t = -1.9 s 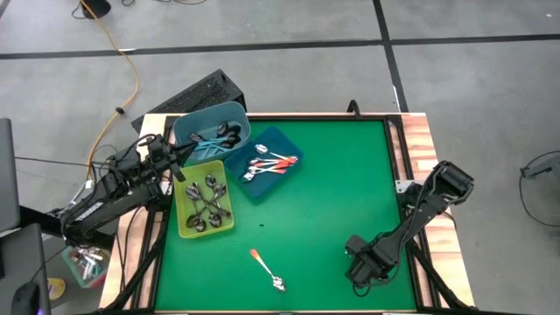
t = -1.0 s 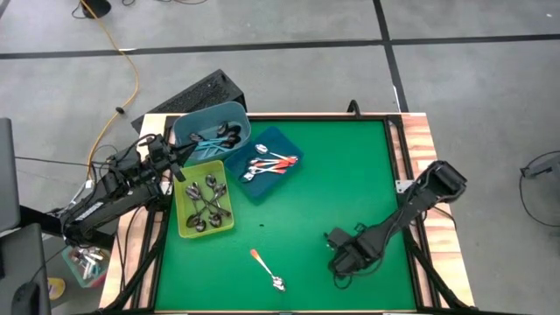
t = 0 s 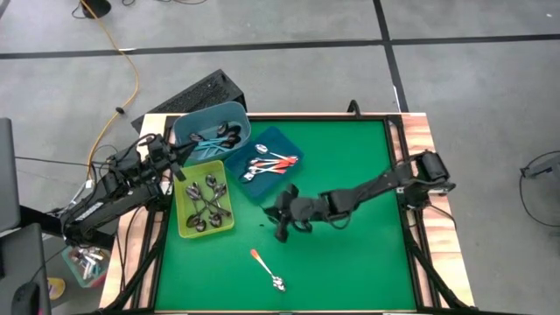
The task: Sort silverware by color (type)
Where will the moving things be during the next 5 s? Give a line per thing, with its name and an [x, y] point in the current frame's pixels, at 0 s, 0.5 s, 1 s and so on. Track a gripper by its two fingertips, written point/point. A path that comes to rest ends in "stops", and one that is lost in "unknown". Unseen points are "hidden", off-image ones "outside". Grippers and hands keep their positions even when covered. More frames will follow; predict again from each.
dark metal spoon: [272, 219] [235, 211] [221, 208] [213, 206] [209, 205] stops
robot's right gripper: [266, 213]/[266, 213] [230, 203]/[230, 203] [205, 212]/[205, 212] [206, 206]/[206, 205] [212, 205]/[212, 204] [212, 204]/[211, 202] [208, 203]/[204, 196] [222, 218]/[222, 208] [268, 253]/[269, 244] [272, 279]/[271, 268] [270, 281]/[264, 273]

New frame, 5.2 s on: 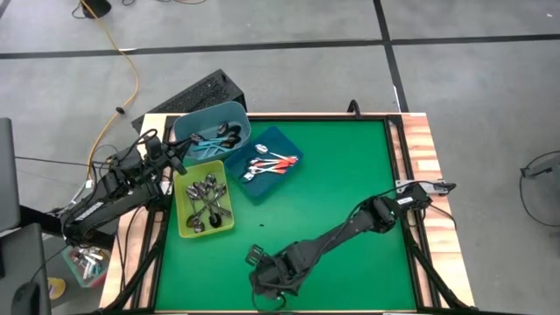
orange-handled spoon: hidden [268, 270] [268, 270] [268, 270] [268, 270] [267, 267] [267, 265] hidden [280, 248] stops
robot's right gripper: [269, 275]/[261, 270] [273, 264]/[264, 262] [274, 270]/[265, 268] [273, 272]/[264, 271] [273, 274]/[265, 273] [268, 275]/[265, 275] [273, 258]/[273, 257] [287, 255]/[287, 255] [289, 254]/[289, 251] [281, 252]/[282, 241] [282, 249]/[283, 239]

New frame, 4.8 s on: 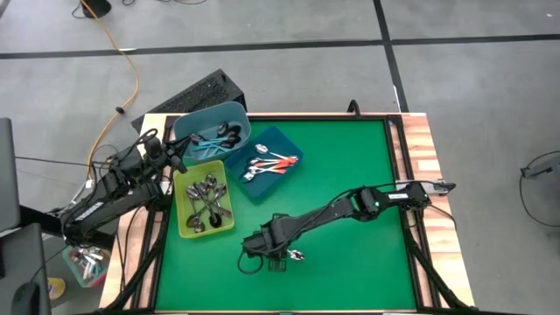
orange-handled spoon: [279, 248] [280, 243] [272, 230] [263, 216] [253, 179] [262, 164] [266, 166] stops
robot's right gripper: [278, 250]/[279, 239] [281, 246]/[282, 240] [280, 242]/[280, 241] [267, 227]/[267, 227] [245, 179]/[245, 179] [258, 164]/[258, 164] [262, 167]/[262, 167] [262, 166]/[261, 164] [259, 165]/[257, 160] [258, 162]/[256, 156] [289, 159]/[287, 153]

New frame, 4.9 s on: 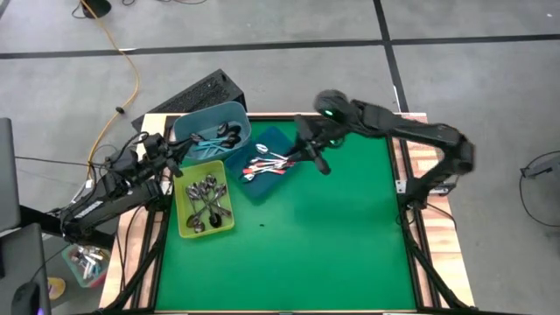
robot's left gripper: [192, 139]/[193, 140] [192, 140]/[193, 141] [193, 142]/[194, 144] [196, 148]/[196, 149] [215, 160]/[215, 162] stops
robot's right gripper: [284, 162]/[282, 156] [323, 152]/[322, 146] [390, 135]/[390, 129] [371, 148]/[371, 143] [353, 159]/[354, 155] [350, 164]/[351, 160] stops

